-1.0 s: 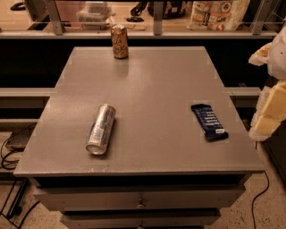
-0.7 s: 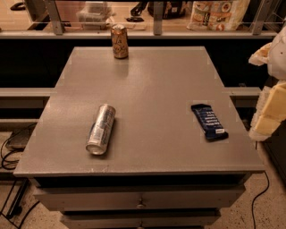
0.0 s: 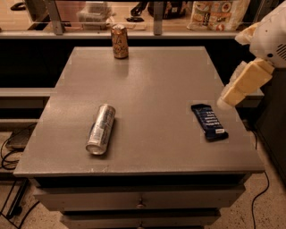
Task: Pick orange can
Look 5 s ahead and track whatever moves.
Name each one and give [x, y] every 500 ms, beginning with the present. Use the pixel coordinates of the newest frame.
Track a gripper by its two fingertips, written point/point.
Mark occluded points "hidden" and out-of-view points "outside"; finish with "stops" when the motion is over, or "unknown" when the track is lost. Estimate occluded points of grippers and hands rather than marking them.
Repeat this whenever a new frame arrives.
robot gripper: [221, 106]/[235, 38] [213, 103]/[229, 38] [189, 93]/[209, 33] [164, 79]/[188, 26] [147, 66]/[173, 23] [141, 66]/[169, 26] [129, 65]/[157, 30] [125, 64]/[154, 32] [122, 63]/[151, 34] [114, 59]/[143, 34] [108, 56]/[136, 33]

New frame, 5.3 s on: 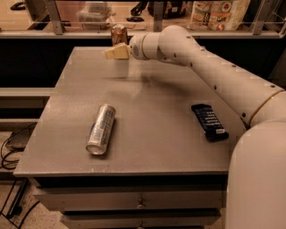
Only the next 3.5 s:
orange can: [120, 42] [120, 42] [120, 42] [120, 42] [118, 42] [116, 36] [117, 20] [118, 9]
robot gripper: [104, 55]/[132, 33] [101, 52]/[129, 32] [99, 49]/[127, 30] [96, 45]/[124, 28] [100, 41]/[117, 29] [105, 32]/[113, 26] [105, 16]/[115, 10] [105, 4]/[116, 0]

